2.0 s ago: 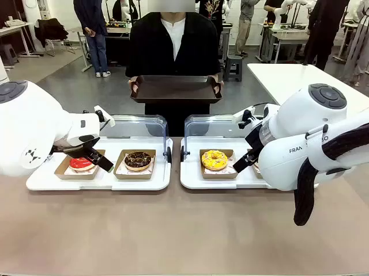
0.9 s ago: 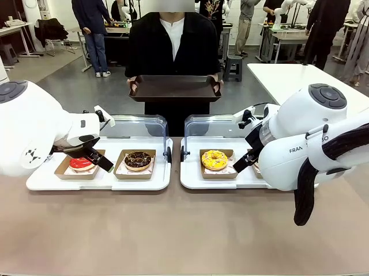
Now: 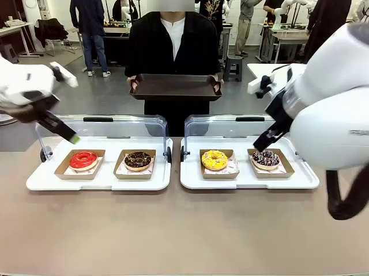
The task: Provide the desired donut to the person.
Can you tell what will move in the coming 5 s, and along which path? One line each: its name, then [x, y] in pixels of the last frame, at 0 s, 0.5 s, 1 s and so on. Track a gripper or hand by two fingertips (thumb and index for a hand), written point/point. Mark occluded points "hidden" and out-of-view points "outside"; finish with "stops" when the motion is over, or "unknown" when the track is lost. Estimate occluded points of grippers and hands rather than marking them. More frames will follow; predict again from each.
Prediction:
hand on the left: [132, 78]/[135, 87] [132, 78]/[135, 87] [132, 78]/[135, 88] [132, 78]/[135, 88] [133, 78]/[136, 87] [134, 77]/[136, 87] [136, 76]/[137, 86] [138, 75]/[136, 85] [137, 75]/[135, 85] [135, 72]/[133, 83] [133, 69]/[130, 81]
hand on the right: [215, 78]/[217, 89] [215, 78]/[216, 89] [215, 78]/[216, 90] [215, 78]/[216, 90] [215, 78]/[217, 89] [216, 78]/[217, 89] [217, 78]/[218, 89] [217, 77]/[219, 88] [217, 69]/[218, 74] [216, 70]/[214, 73] [212, 90]/[214, 106]
robot's left gripper: [81, 144]/[62, 130] [35, 130]/[13, 114] [34, 131]/[12, 114] [34, 118]/[23, 110] outside/[6, 73] outside outside stops
robot's right gripper: [276, 135]/[254, 151] [321, 120]/[292, 138] [321, 122]/[292, 140] [322, 100]/[298, 113] [331, 67]/[333, 69] [347, 72]/[359, 73] [344, 88]/[352, 93] [348, 89]/[357, 98] [349, 90]/[358, 99] stops

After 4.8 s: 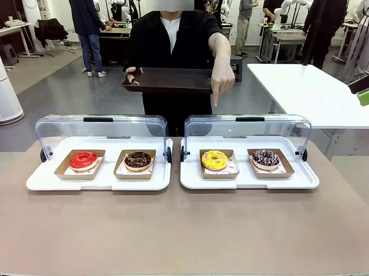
hand on the left: [134, 69]/[131, 81] [130, 70]/[128, 82] [126, 69]/[123, 81] [126, 70]/[123, 82] [128, 71]/[125, 83] [131, 72]/[129, 84] [135, 73]/[132, 85] [137, 74]/[134, 86] stops
hand on the right: [214, 90]/[216, 105] [210, 90]/[212, 106] [207, 90]/[209, 105] [206, 90]/[208, 105] [206, 90]/[208, 105] [208, 90]/[209, 106] [210, 91]/[210, 107] stops
robot's right gripper: [351, 91]/[359, 100] [351, 91]/[359, 100] [351, 91]/[359, 100] [351, 91]/[359, 100] [350, 91]/[359, 101] [289, 100]/[294, 114] [243, 139]/[247, 161] [235, 163]/[240, 187] [235, 164]/[240, 187] [235, 164]/[240, 187] [232, 159]/[235, 178]

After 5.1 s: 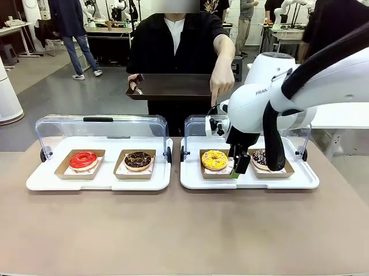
yellow donut in a paper box: [219, 164] [219, 164] [219, 164] [219, 164] [219, 164] [219, 163] [219, 162] [218, 161] [218, 153] [217, 129] [209, 107]
hand on the right: [212, 92]/[213, 108] [213, 92]/[214, 108] [212, 91]/[213, 108] [210, 91]/[212, 108] [209, 91]/[210, 108] [208, 91]/[208, 109] [209, 87]/[209, 104] [212, 81]/[210, 95] [217, 75]/[216, 88] [216, 78]/[217, 89] [215, 80]/[217, 90]
robot's right gripper: [231, 158]/[233, 178] [231, 162]/[233, 180] [231, 162]/[233, 179] [230, 163]/[231, 180] [230, 167]/[231, 179] [231, 175]/[231, 176] [231, 176]/[231, 176] [230, 174]/[230, 175] [232, 162]/[232, 162] [235, 134]/[236, 134] [224, 107]/[224, 107]

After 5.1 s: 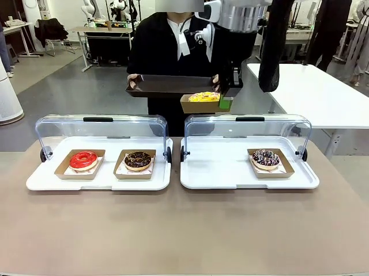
yellow donut in a paper box: [207, 102] [206, 102] [206, 101] [206, 101] [206, 101] [201, 97] [194, 93] [190, 95] [189, 98] [188, 100] [188, 101]
hand on the left: [136, 76]/[134, 87] [134, 75]/[133, 85] [133, 76]/[130, 87] [124, 87]/[123, 99] [122, 93]/[121, 105] [121, 95]/[120, 106] [119, 94]/[118, 106] [117, 95]/[117, 106] [117, 95]/[116, 106] [117, 93]/[116, 105] [116, 91]/[115, 104]
hand on the right: [214, 80]/[217, 90] [215, 80]/[218, 89] [220, 78]/[221, 89] [232, 88]/[231, 101] [236, 94]/[233, 107] [235, 94]/[234, 108] [233, 93]/[233, 107] [231, 92]/[231, 106] [230, 92]/[230, 106] stops
robot's right gripper: [223, 107]/[223, 108] [222, 106]/[222, 106] [223, 106]/[223, 106] [223, 106]/[223, 106] [223, 106]/[223, 106] [219, 104]/[219, 104] [207, 95]/[207, 95] [202, 97]/[202, 97] [202, 103]/[202, 104] [199, 101]/[200, 105] [199, 94]/[200, 104]

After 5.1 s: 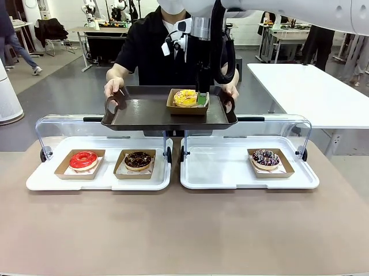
yellow donut in a paper box: [188, 102] [187, 102] [185, 101] [186, 100] [187, 98] [192, 89] [197, 84] stops
hand on the left: [116, 90]/[115, 104] [115, 89]/[114, 104] [114, 89]/[113, 105] [114, 88]/[113, 104] [116, 86]/[115, 101] [125, 79]/[124, 93] [137, 75]/[136, 89] [142, 74]/[140, 89] stops
hand on the right: [228, 91]/[228, 106] [227, 91]/[227, 106] [226, 90]/[225, 106] [227, 89]/[226, 106] [228, 87]/[226, 103] [229, 79]/[229, 93] [228, 76]/[229, 89] [228, 77]/[229, 90] [226, 77]/[228, 90] stops
robot's right gripper: [199, 93]/[200, 104] [206, 88]/[208, 99] [242, 78]/[248, 91] [258, 96]/[264, 112] [257, 95]/[262, 111] [257, 95]/[262, 112] [257, 95]/[262, 112] [266, 85]/[270, 100] [298, 69]/[308, 78] [331, 79]/[343, 88] [339, 81]/[352, 89]

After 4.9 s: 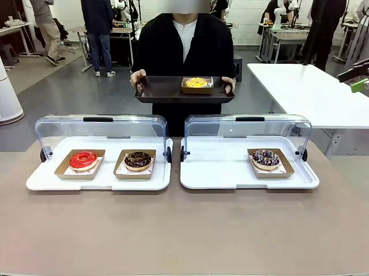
yellow donut in a paper box: [197, 86] [197, 84] [197, 83] [198, 83] [197, 80] [196, 78] [193, 78] [192, 79] [194, 79] [197, 81] [197, 81]
hand on the left: [144, 74]/[140, 90] [143, 74]/[140, 89] [133, 71]/[131, 84] [99, 69]/[95, 75] [89, 80]/[83, 91] [80, 89]/[73, 104] stops
hand on the right: [224, 79]/[227, 91] [222, 78]/[227, 90] [225, 78]/[227, 89] [225, 78]/[228, 89] [225, 74]/[228, 86] [224, 71]/[227, 83] [221, 70]/[225, 82] [220, 72]/[224, 84] [223, 72]/[226, 84] [225, 74]/[228, 86] [226, 75]/[229, 86]
robot's right gripper: [339, 81]/[351, 89] [338, 80]/[352, 89] [340, 80]/[353, 89] [340, 80]/[353, 89] [340, 80]/[353, 89] [340, 80]/[353, 89] [341, 78]/[358, 85] [344, 73]/[363, 78] stops

